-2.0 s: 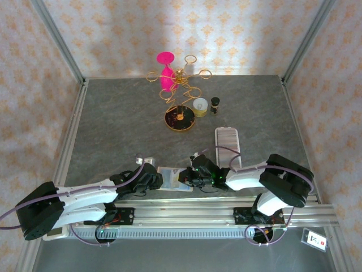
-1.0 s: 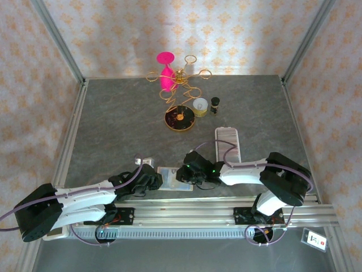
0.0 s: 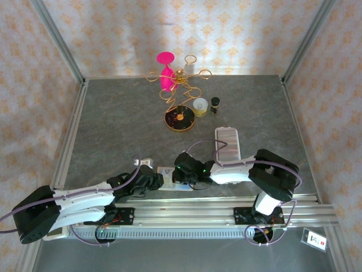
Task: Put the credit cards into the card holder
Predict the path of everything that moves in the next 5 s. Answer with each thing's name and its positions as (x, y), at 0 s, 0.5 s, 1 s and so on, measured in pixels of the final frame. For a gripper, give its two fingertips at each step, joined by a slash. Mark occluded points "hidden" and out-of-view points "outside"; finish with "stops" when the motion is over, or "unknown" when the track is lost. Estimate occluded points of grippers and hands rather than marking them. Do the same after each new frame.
robot's left gripper: (157, 179)/(162, 179) (159, 179)/(164, 178) (159, 179)/(162, 179) (159, 179)/(162, 179) (160, 179)/(163, 179) (160, 179)/(163, 178) (160, 179)/(164, 178) (160, 179)/(166, 178) (150, 178)/(157, 176) (141, 177)/(149, 174) (146, 169)/(154, 167)
robot's right gripper: (174, 177)/(174, 177) (173, 177)/(174, 177) (172, 177)/(174, 177) (181, 177)/(187, 178) (180, 179)/(186, 180) (178, 179)/(183, 180) (180, 178)/(180, 178) (181, 176)/(181, 176) (169, 174)/(173, 175) (160, 171)/(165, 171) (186, 143)/(192, 137)

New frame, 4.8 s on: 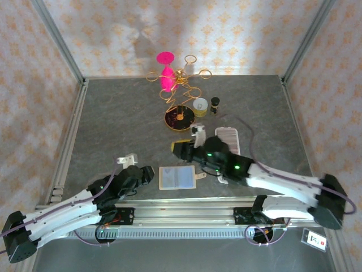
robot's left gripper: (143, 172)/(151, 169) (150, 169)/(157, 167) (151, 169)/(158, 167) (152, 169)/(158, 167) (152, 169)/(158, 168) (153, 170)/(158, 168) (154, 170)/(159, 169) (155, 171)/(160, 170) stops
robot's right gripper: (172, 144)/(176, 143) (197, 157)/(202, 144) (231, 170)/(233, 155) (230, 172)/(229, 160) (229, 170)/(228, 162) (229, 168)/(229, 164) (230, 168)/(229, 165) (230, 168)/(230, 165) stops

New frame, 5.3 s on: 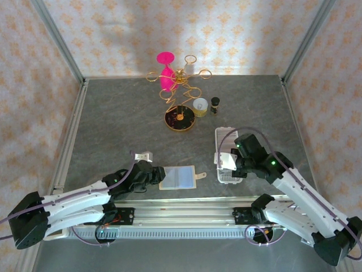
silver credit card: (224, 168) (202, 144) (192, 163) (182, 174) (180, 175) (180, 175) (179, 175) stops
robot's right gripper: (227, 163)/(227, 163) (207, 143)/(207, 143) (193, 168)/(193, 168) (184, 173)/(184, 173) (184, 173)/(184, 173) (184, 174)/(184, 174) (183, 174)/(183, 174) (185, 176)/(185, 176) (183, 176)/(183, 176) stops

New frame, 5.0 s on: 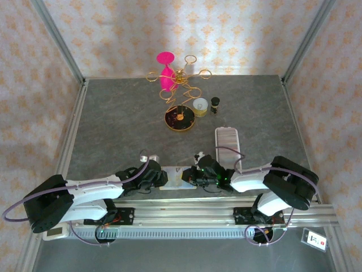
silver credit card: (178, 177) (174, 177) (173, 177) (172, 177) (170, 177) stops
robot's right gripper: (181, 176)/(181, 177) (179, 175)/(180, 175) (178, 175)/(181, 175) (178, 176)/(179, 176) (175, 176)/(176, 176) (176, 170)/(181, 170) (184, 177)/(190, 178) (182, 178)/(189, 179) (176, 177)/(182, 178) (172, 175)/(178, 177) (168, 175)/(174, 177)

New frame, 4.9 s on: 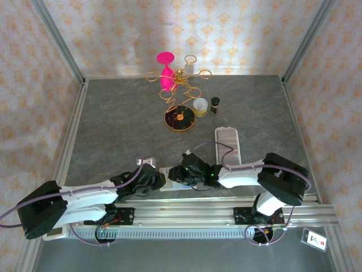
robot's left gripper: (162, 179)/(165, 178) (159, 179)/(164, 178) (151, 177)/(154, 176) (142, 175)/(146, 174) (143, 173)/(148, 170) (157, 171)/(163, 169) (161, 174)/(167, 172) stops
robot's right gripper: (169, 175)/(175, 177) (166, 176)/(171, 177) (161, 172)/(166, 174) (147, 166)/(152, 168) (159, 134)/(165, 134) (200, 152)/(206, 138) (226, 174)/(227, 158) (233, 171)/(233, 156) (228, 173)/(228, 159) (229, 169)/(229, 162) (230, 168)/(230, 165)

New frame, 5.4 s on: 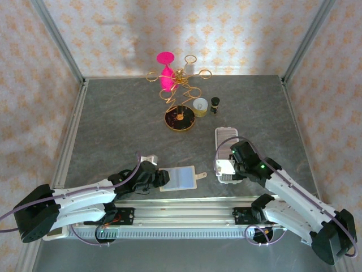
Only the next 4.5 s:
silver credit card: hidden (217, 158) (206, 149) (195, 164) (186, 171) (181, 174) (180, 175) (180, 176) stops
robot's right gripper: (230, 165)/(230, 163) (226, 159)/(226, 159) (208, 145)/(208, 145) (199, 167)/(199, 167) (189, 170)/(189, 170) (184, 172)/(184, 172) (184, 173)/(184, 173) (183, 174)/(183, 174) (184, 177)/(184, 177) (182, 178)/(182, 178)

